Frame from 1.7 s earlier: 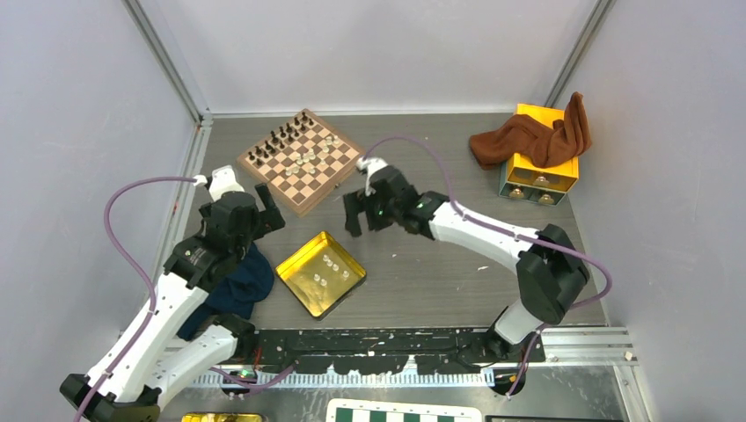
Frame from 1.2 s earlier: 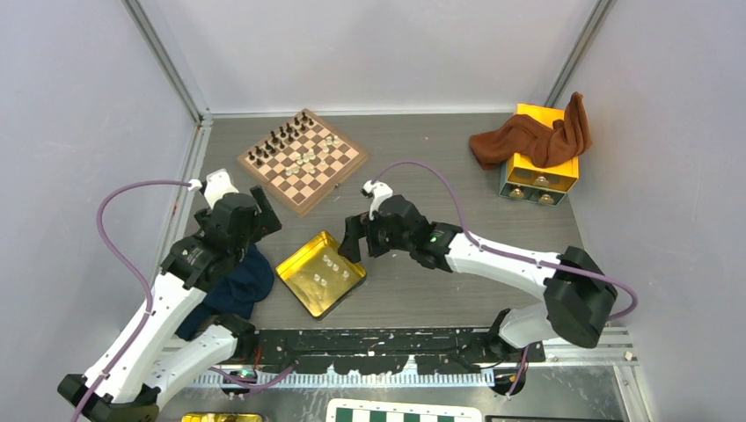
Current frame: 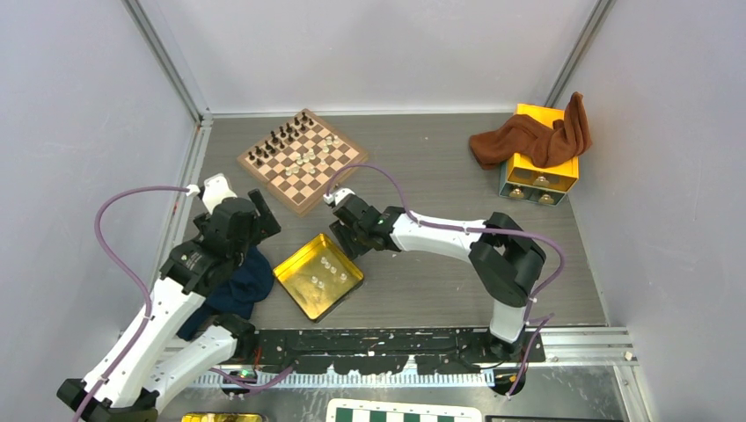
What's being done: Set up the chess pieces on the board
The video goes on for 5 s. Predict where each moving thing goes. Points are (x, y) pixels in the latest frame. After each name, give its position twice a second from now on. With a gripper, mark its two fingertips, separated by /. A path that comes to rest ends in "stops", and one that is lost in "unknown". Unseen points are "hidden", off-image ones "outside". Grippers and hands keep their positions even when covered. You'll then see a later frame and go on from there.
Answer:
gold metal tin: (318, 277) (318, 277) (318, 277) (318, 277) (324, 270) (353, 235) (401, 187) (434, 157) (442, 148) stops
robot's left gripper: (236, 231)/(271, 215) (238, 231)/(273, 215) (238, 234)/(273, 217) (239, 236)/(273, 219) (239, 235)/(273, 218) (247, 226)/(281, 210) (252, 217)/(286, 202) (250, 216)/(285, 202) (248, 221)/(279, 201) (237, 218)/(260, 192) (242, 210)/(255, 190)
robot's right gripper: (349, 249)/(362, 241) (345, 247)/(357, 238) (339, 253)/(350, 244) (341, 258)/(347, 253) (349, 253)/(349, 252) (380, 222)/(380, 222) (441, 189)/(442, 189) (461, 162)/(461, 162) (470, 156)/(475, 157) (450, 132)/(462, 133) (412, 117)/(421, 117)

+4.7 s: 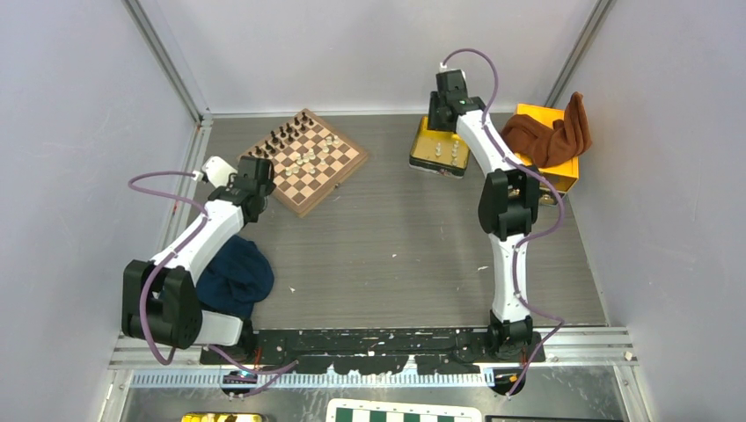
wooden chessboard: (304, 162) (304, 162) (304, 162) (304, 162) (304, 162) (304, 162) (304, 162) (303, 162) (306, 164) (312, 168) (317, 174)
white chess piece: (335, 142) (335, 142) (335, 142) (335, 142) (335, 142) (335, 142) (335, 142) (335, 142) (339, 144) (346, 151) (353, 159)
white chess piece: (328, 141) (328, 141) (328, 141) (328, 141) (328, 141) (328, 141) (328, 141) (328, 141) (332, 143) (339, 149) (345, 157)
robot's left gripper: (240, 213)/(260, 188) (247, 211)/(257, 194) (264, 197)/(267, 191) (268, 196)/(271, 190) (267, 197)/(269, 192) (264, 201)/(265, 196) (268, 205)/(269, 200) (270, 200)/(272, 196) (273, 201)/(275, 197) (277, 210)/(279, 206) (280, 218)/(282, 215)
robot's right gripper: (435, 127)/(447, 127) (395, 120)/(399, 120) (380, 135)/(380, 135) (364, 138)/(364, 138) (358, 140)/(358, 140) (358, 141)/(358, 141) (358, 148)/(358, 148) (359, 149)/(359, 149) (362, 151)/(362, 151) (368, 161)/(368, 161) (375, 172)/(375, 172)

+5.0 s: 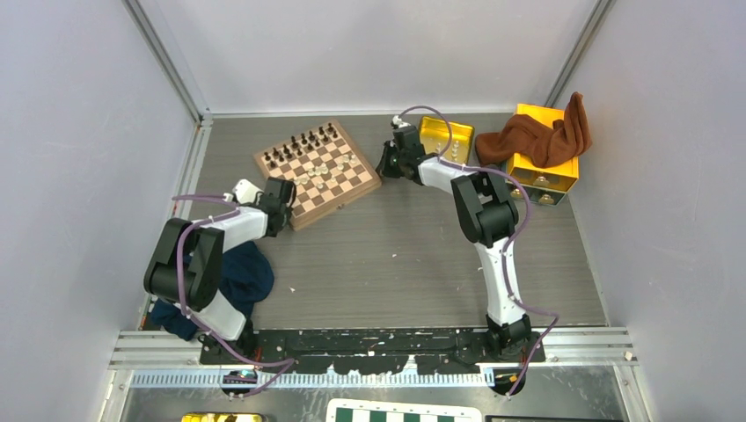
wooden chessboard: (317, 175) (323, 183) (334, 194) (352, 206) (367, 214) (371, 216) (374, 217) (377, 218) (383, 217) stops
white chess piece: (353, 160) (360, 171) (371, 186) (388, 204) (405, 216) (409, 218) (412, 220) (416, 221) stops
white chess piece: (345, 157) (351, 168) (362, 183) (380, 200) (397, 212) (401, 213) (405, 214) (409, 216) stops
robot's left gripper: (280, 219)/(283, 215) (282, 228)/(284, 225) (284, 237)/(287, 234) (293, 243)/(297, 241) (307, 248)/(310, 246) (311, 250)/(315, 248) (310, 251)/(314, 249) (303, 256)/(319, 248) (304, 239)/(326, 226) (280, 229)/(301, 212) (286, 235)/(308, 221)
robot's right gripper: (375, 172)/(375, 172) (381, 184)/(381, 184) (392, 203)/(392, 203) (407, 225)/(407, 225) (423, 240)/(423, 240) (428, 249)/(428, 249) (428, 250)/(428, 250) (421, 248)/(424, 248) (423, 204)/(431, 204) (435, 189)/(443, 190) (440, 221)/(444, 221)

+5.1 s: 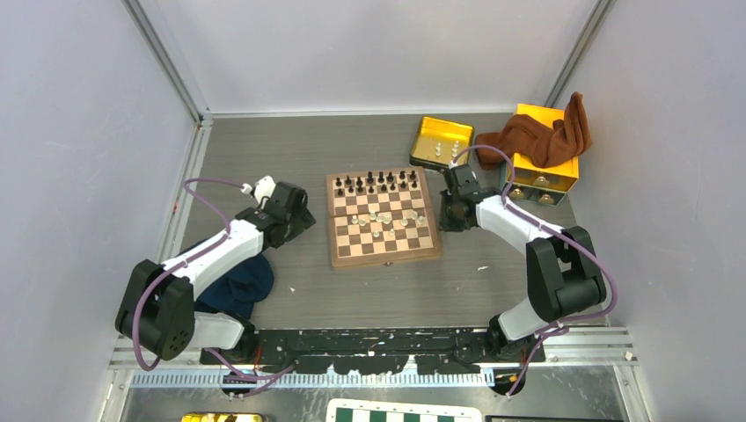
robot's right gripper: (442, 228)/(445, 228) (433, 235)/(434, 235) (435, 231)/(436, 231) (443, 230)/(444, 231) (440, 235)/(442, 235) (430, 243)/(432, 243) (428, 219)/(436, 220) (416, 220)/(426, 221) (410, 222)/(419, 222) (408, 222)/(414, 222) (409, 221)/(412, 221)

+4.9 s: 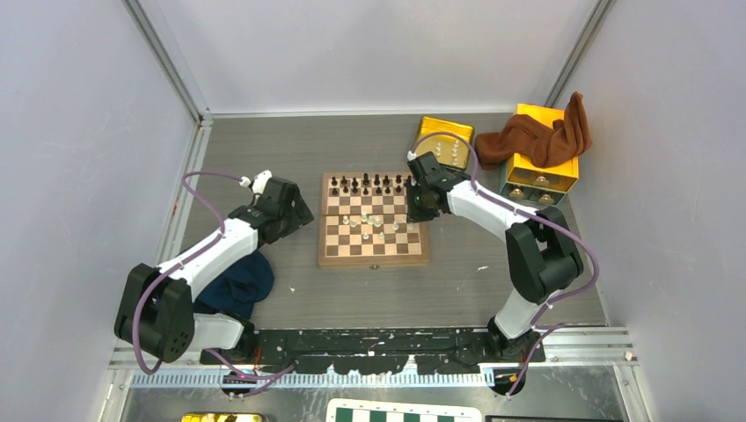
white chess piece: (411, 225) (412, 226) (416, 239) (415, 247) stops
robot's right gripper: (409, 221)/(412, 221) (411, 221)/(414, 221) (415, 237)/(418, 237) (414, 242)/(417, 242) (412, 240)/(415, 240) (412, 242)/(416, 242) (410, 240)/(418, 240) (405, 223)/(413, 222) stops

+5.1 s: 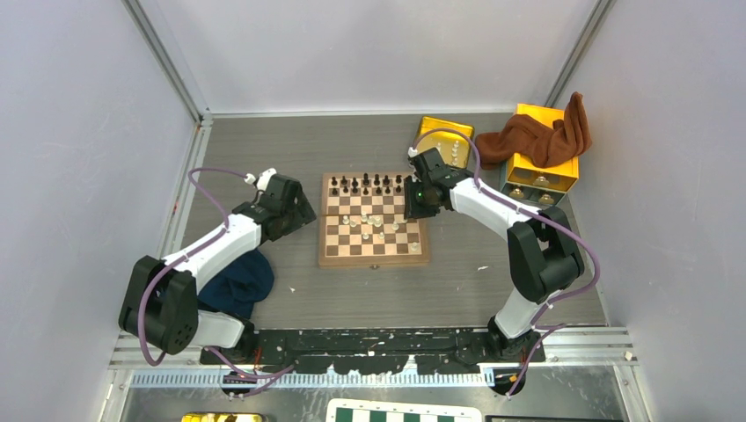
white chess piece: (404, 219) (404, 219) (404, 219) (404, 219) (405, 222) (406, 228) (402, 242) (401, 245) stops
robot's right gripper: (405, 217)/(413, 217) (401, 216)/(409, 216) (400, 215)/(407, 215) (403, 216)/(404, 216) (408, 213)/(410, 212) (407, 223)/(408, 223) (401, 237)/(403, 237) stops

